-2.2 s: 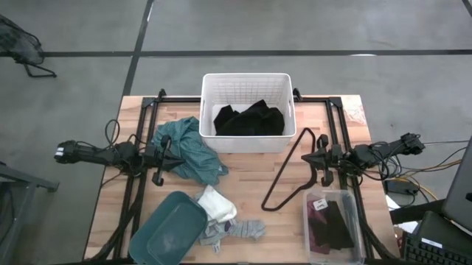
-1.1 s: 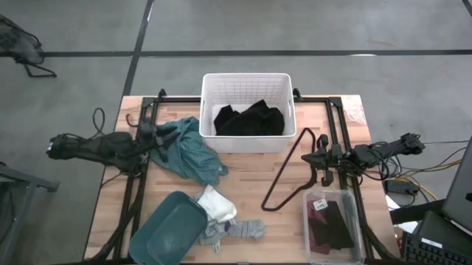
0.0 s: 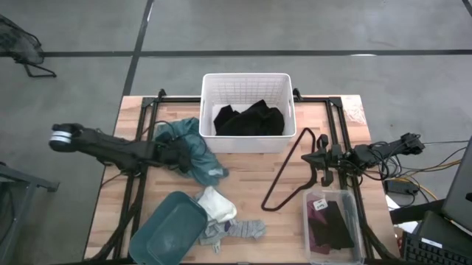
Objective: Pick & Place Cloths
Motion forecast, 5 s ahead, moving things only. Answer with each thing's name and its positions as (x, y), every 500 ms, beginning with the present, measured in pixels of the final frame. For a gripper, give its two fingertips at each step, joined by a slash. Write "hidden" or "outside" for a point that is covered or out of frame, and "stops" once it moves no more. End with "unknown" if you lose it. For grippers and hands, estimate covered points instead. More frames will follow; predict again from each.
teal garment: (189, 150) (189, 145) (184, 124) (188, 105) (206, 105) (238, 95) (238, 103) (237, 112) (231, 111) stops
robot's left gripper: (186, 146)/(192, 152) (189, 136)/(189, 136) (178, 107)/(179, 108) (180, 91)/(180, 92) (187, 84)/(188, 85) (219, 64)/(220, 65) (236, 86)/(237, 87) (229, 90)/(231, 95) (203, 83)/(209, 91) (196, 95)/(202, 103) (190, 111)/(195, 117)

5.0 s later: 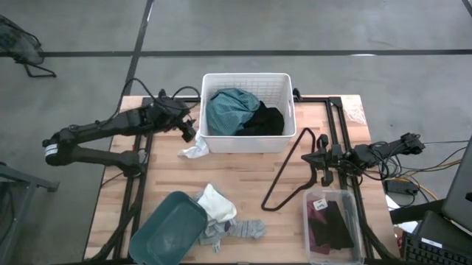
white sock: (196, 148) (196, 148) (196, 148) (196, 148) (196, 148) (196, 148) (197, 148) (197, 148) (196, 147) (186, 158) (166, 172)
robot's left gripper: (190, 111)/(195, 117) (189, 125)/(194, 132) (190, 130)/(194, 136) (191, 132)/(195, 139) (190, 138)/(194, 145) (193, 144)/(196, 151) (190, 146)/(194, 152) (195, 148)/(195, 149) (194, 147)/(194, 147) (183, 153)/(183, 153) (151, 160)/(151, 160)

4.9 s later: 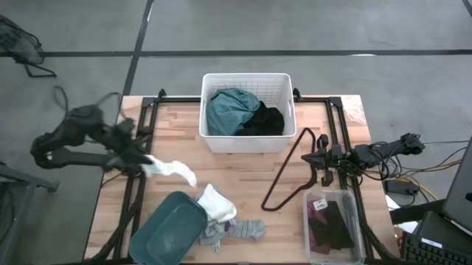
white sock: (168, 169) (156, 184) (164, 196) (173, 208) (167, 233) (173, 232) (180, 231) stops
robot's left gripper: (155, 158)/(155, 158) (157, 177)/(157, 177) (165, 203)/(165, 203) (158, 234)/(158, 234) (145, 251)/(145, 251) (172, 229)/(172, 231) (193, 199)/(194, 207) (217, 183)/(219, 191) (226, 195)/(227, 203) (225, 200)/(226, 208) (231, 199)/(231, 199)

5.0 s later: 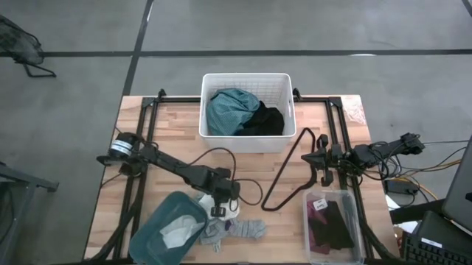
white sock: (219, 205) (218, 194) (192, 187) (174, 202) (183, 219) stops
light gray cloth: (213, 217) (213, 217) (213, 217) (213, 217) (213, 217) (213, 217) (213, 217) (213, 217) (213, 217) (214, 216) (221, 205)
robot's left gripper: (231, 199)/(231, 199) (226, 180)/(226, 180) (195, 167)/(195, 167) (159, 193)/(159, 193) (172, 227)/(172, 230) (201, 225)/(200, 230) (219, 187)/(220, 194) (227, 193)/(227, 204) (231, 201)/(232, 211) (234, 204)/(234, 205) (235, 197)/(235, 198)

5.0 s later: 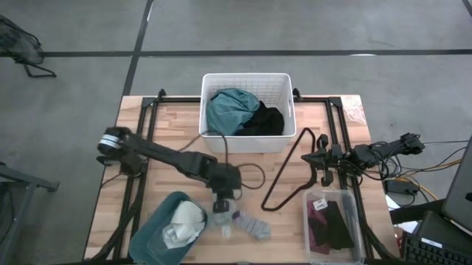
light gray cloth: (221, 205) (203, 188) (201, 213) (259, 196) (306, 193) (309, 204) (303, 216) stops
robot's left gripper: (235, 197)/(235, 198) (201, 181)/(201, 181) (186, 196)/(186, 197) (256, 199)/(256, 200) (299, 168)/(298, 169) (314, 186)/(312, 190) (297, 188)/(294, 195) (245, 194)/(243, 203) (237, 210)/(235, 218) (246, 208)/(245, 222) (247, 210)/(246, 221)

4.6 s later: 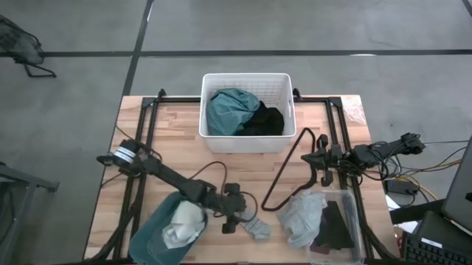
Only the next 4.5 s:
gray striped sock: (252, 222) (252, 224) (233, 220) (205, 217) (171, 219) stops
robot's left gripper: (248, 209)/(247, 222) (246, 210)/(246, 220) (241, 215)/(241, 215) (190, 209)/(189, 210) (165, 216)/(166, 217) (176, 210)/(178, 220) (214, 180)/(214, 180) (198, 160)/(197, 161) (179, 162)/(179, 163) (179, 166)/(179, 168)

